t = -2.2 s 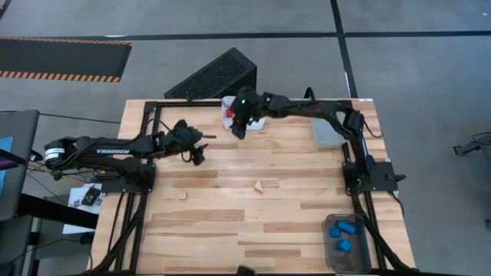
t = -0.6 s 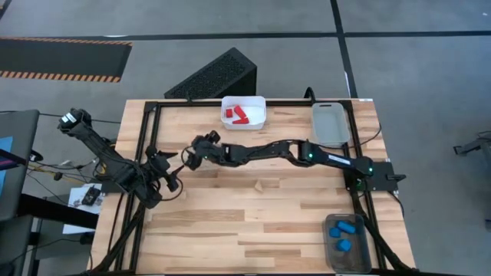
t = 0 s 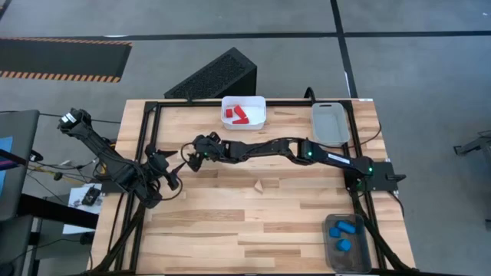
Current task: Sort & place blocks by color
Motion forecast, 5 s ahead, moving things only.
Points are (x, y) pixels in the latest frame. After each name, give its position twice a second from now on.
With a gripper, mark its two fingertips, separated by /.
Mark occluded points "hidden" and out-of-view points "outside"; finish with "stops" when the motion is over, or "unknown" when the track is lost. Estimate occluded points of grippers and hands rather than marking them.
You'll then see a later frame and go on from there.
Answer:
robot's left gripper: (178, 151)/(185, 162) (178, 151)/(185, 161) (178, 152)/(185, 163) (178, 151)/(185, 161) (178, 149)/(185, 159) (178, 150)/(185, 160) (179, 154)/(186, 163) (179, 149)/(186, 159) (178, 149)/(186, 158) (179, 151)/(186, 160) (181, 161)/(188, 171)
robot's right gripper: (188, 153)/(198, 142) (194, 148)/(200, 141) (198, 149)/(200, 146) (193, 134)/(194, 133) (195, 136)/(195, 136) (199, 143)/(199, 143) (194, 144)/(194, 143) (197, 131)/(197, 131) (198, 133)/(198, 133) (196, 147)/(196, 147) (194, 174)/(194, 174)

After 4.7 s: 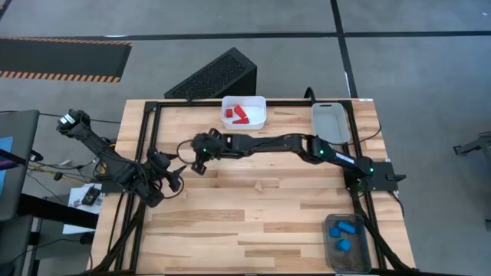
wooden cylinder block: (196, 138) (196, 138) (196, 138) (196, 138) (196, 138) (196, 138) hidden hidden hidden (216, 182) (218, 185)
robot's left gripper: (179, 155)/(186, 164) (182, 164)/(189, 174) (182, 151)/(191, 159) (197, 139)/(202, 149) (195, 131)/(200, 139) (195, 137)/(199, 143) (198, 139)/(200, 143) (208, 157)/(208, 162) (215, 177)/(213, 182) (219, 181)/(217, 186) (220, 184)/(218, 189)
robot's right gripper: (195, 152)/(195, 151) (201, 188)/(201, 188) (220, 178)/(220, 178) (228, 190)/(229, 185) (229, 200)/(231, 190) (229, 197)/(230, 188) (228, 193)/(230, 184) (233, 193)/(232, 183) (227, 189)/(224, 177) (222, 187)/(219, 175) (221, 191)/(218, 178)

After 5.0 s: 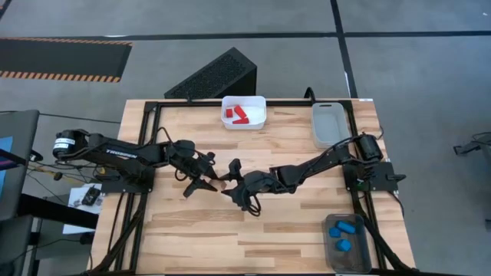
wooden cylinder block: (218, 185) (218, 186) (218, 187) hidden hidden hidden hidden (322, 126) hidden hidden (322, 126)
robot's left gripper: (220, 184)/(218, 189) (220, 185)/(218, 190) (220, 185)/(217, 190) (225, 170)/(222, 181) (220, 144)/(223, 157) (216, 123)/(221, 135) (212, 120)/(219, 131) (207, 129)/(215, 139) (203, 153)/(209, 164) (197, 174)/(202, 185) (193, 183)/(198, 195)
robot's right gripper: (221, 191)/(218, 178) (221, 194)/(217, 181) (219, 190)/(217, 183) (230, 179)/(229, 172) (278, 138)/(281, 132) (323, 117)/(329, 115) (321, 121)/(329, 117) (318, 116)/(327, 111) (298, 117)/(307, 111) (280, 137)/(286, 128) (269, 168)/(273, 158)

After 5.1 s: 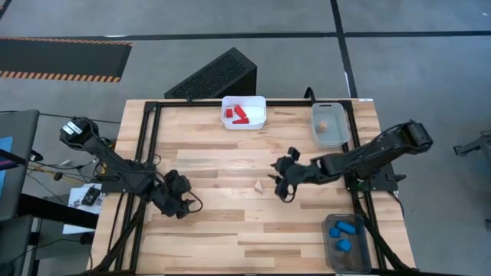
wooden cube block: hidden hidden hidden hidden hidden (200, 190) (215, 187) (224, 187) (227, 186) stops
robot's left gripper: (191, 188)/(195, 199) (187, 189)/(190, 201) (179, 189)/(181, 202) (181, 191)/(182, 200) (183, 191)/(184, 197) (202, 186)/(203, 192) (217, 181)/(219, 187) (223, 183)/(225, 189) (225, 185)/(227, 191) (226, 182)/(228, 188) (228, 180)/(230, 186)
robot's right gripper: (268, 174)/(271, 164) (266, 185)/(269, 174) (264, 186)/(266, 176) (264, 186)/(266, 176) (261, 186)/(264, 176) (250, 189)/(253, 180) (230, 195)/(233, 186) (228, 195)/(231, 187) (226, 188)/(230, 181) stops

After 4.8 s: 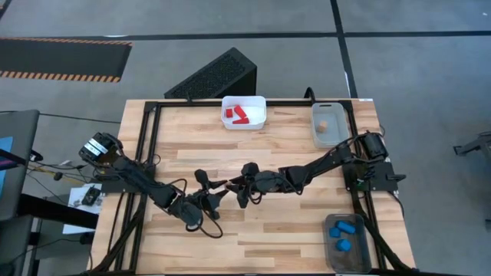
wooden cube block: (229, 185) (229, 183) hidden hidden hidden hidden hidden hidden (323, 138) stops
robot's left gripper: (227, 182)/(229, 188) (229, 179)/(231, 185) (225, 180)/(227, 186) (225, 181)/(227, 187) (226, 176)/(229, 182) (225, 176)/(228, 182) (225, 177)/(228, 183) (226, 178)/(228, 184) (238, 174)/(239, 180) (249, 175)/(248, 189) (265, 179)/(261, 193)
robot's right gripper: (226, 185)/(229, 180) (230, 183)/(231, 181) (252, 171)/(254, 168) (288, 153)/(291, 151) (328, 137)/(332, 136) (329, 135)/(332, 134) (330, 130)/(334, 129) (322, 133)/(330, 131) (300, 138)/(308, 133) (289, 178)/(293, 170) (289, 205)/(290, 195)

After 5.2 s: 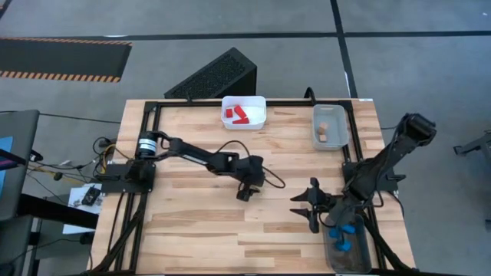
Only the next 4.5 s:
robot's left gripper: (264, 178)/(260, 191) (259, 175)/(258, 182) (262, 178)/(261, 184) (266, 189)/(264, 195) (267, 186)/(265, 193) (244, 178)/(245, 189) (233, 178)/(235, 189) (232, 172)/(235, 183) (226, 169)/(231, 180) (213, 163)/(219, 174)
robot's right gripper: (290, 209)/(290, 199) (283, 201)/(287, 191) (268, 194)/(273, 185) (261, 199)/(264, 188) (261, 196)/(263, 191) (283, 158)/(288, 155) (319, 134)/(326, 133) (325, 135)/(335, 133) (320, 133)/(332, 131) (294, 143)/(303, 136)

